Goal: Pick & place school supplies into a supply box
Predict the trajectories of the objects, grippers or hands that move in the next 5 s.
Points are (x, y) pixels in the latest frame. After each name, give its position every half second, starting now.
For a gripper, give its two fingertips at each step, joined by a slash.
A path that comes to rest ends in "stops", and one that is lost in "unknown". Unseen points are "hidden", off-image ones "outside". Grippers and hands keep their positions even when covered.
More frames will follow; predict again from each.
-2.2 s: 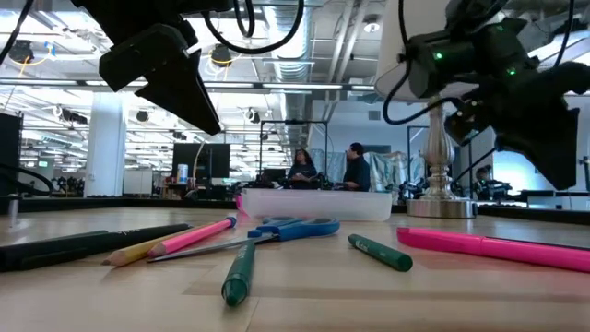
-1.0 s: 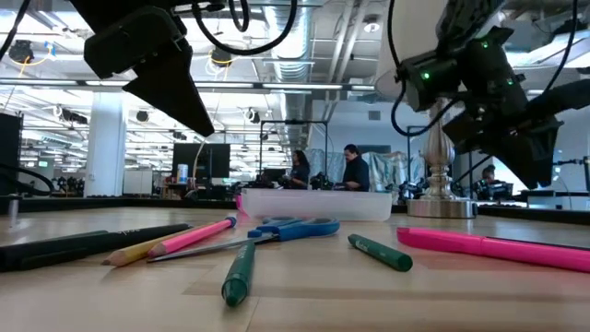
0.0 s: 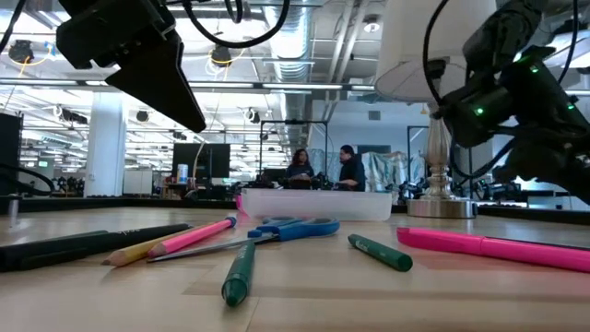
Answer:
robot's right gripper: outside outside outside outside outside outside outside (575, 227)/(575, 227) (578, 205)/(578, 205) outside/(580, 206) outside/(558, 215)

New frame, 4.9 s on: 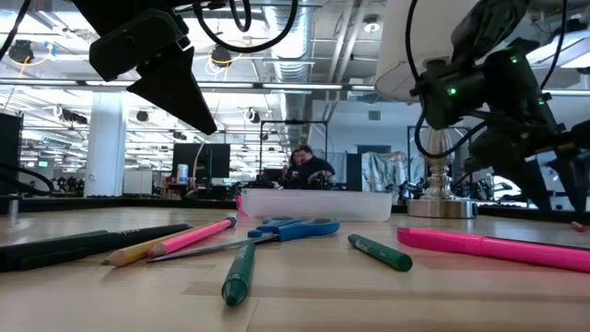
red pen: (579, 227) (582, 227) (583, 226) (582, 226) (585, 227) (568, 209) (480, 189) (393, 169) hidden hidden hidden
robot's left gripper: (210, 125)/(212, 132) (210, 125)/(212, 132) (211, 124)/(212, 132) (211, 124)/(212, 131) (211, 124)/(212, 131) (210, 124)/(211, 132) (211, 124)/(211, 132) (209, 125)/(210, 133) (200, 133)/(200, 143) (195, 138)/(194, 148) (187, 148)/(180, 159)
robot's right gripper: (583, 212)/(552, 213) outside/(576, 228) outside outside outside (586, 211)/(586, 211) (484, 138)/(484, 138) (375, 157)/(375, 157) (344, 170)/(344, 170) (329, 177)/(326, 172) (350, 134)/(344, 131)

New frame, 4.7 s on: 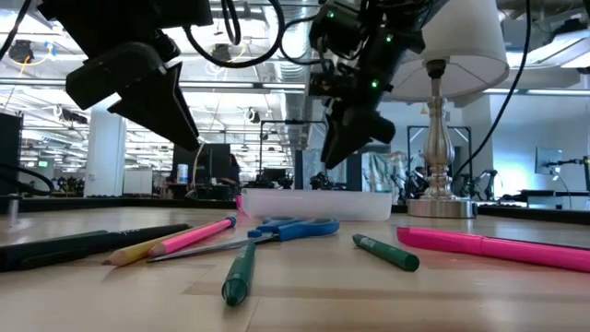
green crayon: (68, 240) (68, 240) (68, 240) (68, 240) (68, 240) (68, 240) (62, 240) (47, 239) (32, 238) (35, 234) (84, 207)
robot's left gripper: (195, 138)/(194, 148) (180, 154)/(172, 164) (146, 176)/(126, 182) (128, 182)/(84, 180) (115, 195)/(115, 188) (88, 230)/(95, 227) (55, 251)/(59, 252) outside outside (43, 245)/(36, 249) (62, 240)/(55, 243)
robot's right gripper: (327, 166)/(323, 160) (386, 101)/(378, 104) (439, 86)/(433, 94) (437, 88)/(432, 91) (435, 86)/(430, 88) (450, 76)/(443, 76) (451, 75)/(444, 75) (448, 74)/(441, 73) stops

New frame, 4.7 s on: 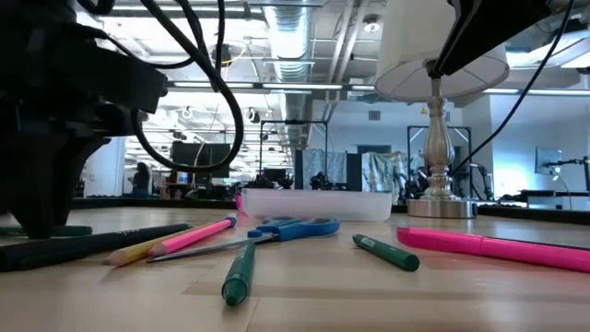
green crayon: (41, 231) (112, 191) (183, 150) hidden hidden hidden hidden hidden hidden hidden hidden
black pen: (516, 246) (516, 246) (516, 246) (516, 246) (516, 246) (516, 246) (516, 246) (516, 246) (512, 247) (508, 247) (504, 246)
robot's left gripper: (48, 241)/(40, 244) (85, 226)/(83, 227) (199, 150)/(198, 151) (292, 148)/(292, 149) (300, 155)/(301, 158) (283, 154)/(283, 160) (217, 129)/(215, 138) (156, 67)/(154, 74) (139, 36)/(136, 41) (143, 33)/(141, 38) (142, 33)/(141, 38)
robot's right gripper: (445, 72)/(439, 72) (445, 73)/(439, 72) (446, 72)/(440, 72) (453, 69)/(446, 70) (468, 57)/(460, 59) (472, 113)/(465, 115) (482, 182)/(477, 182) (495, 207)/(490, 207) (526, 254)/(516, 248) (520, 259)/(510, 251) (510, 262)/(498, 255)

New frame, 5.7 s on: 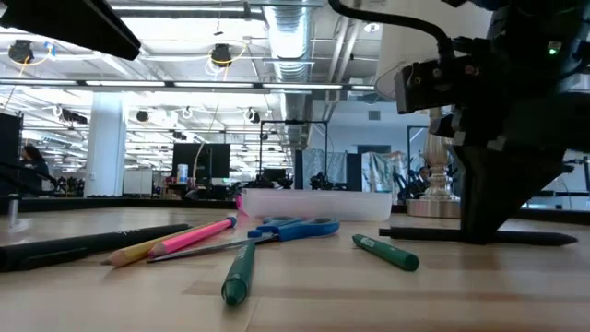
black pen: (478, 236) (395, 184) hidden hidden hidden hidden hidden hidden hidden hidden hidden
robot's left gripper: (136, 50)/(133, 57) (135, 50)/(133, 57) (127, 58)/(125, 65) (116, 58)/(113, 64) (91, 74)/(77, 79) outside outside stops
robot's right gripper: (460, 238)/(459, 237) (390, 182)/(390, 182) (321, 169)/(321, 168) (319, 179)/(320, 175) (334, 125)/(333, 122) outside/(378, 2) outside outside stops

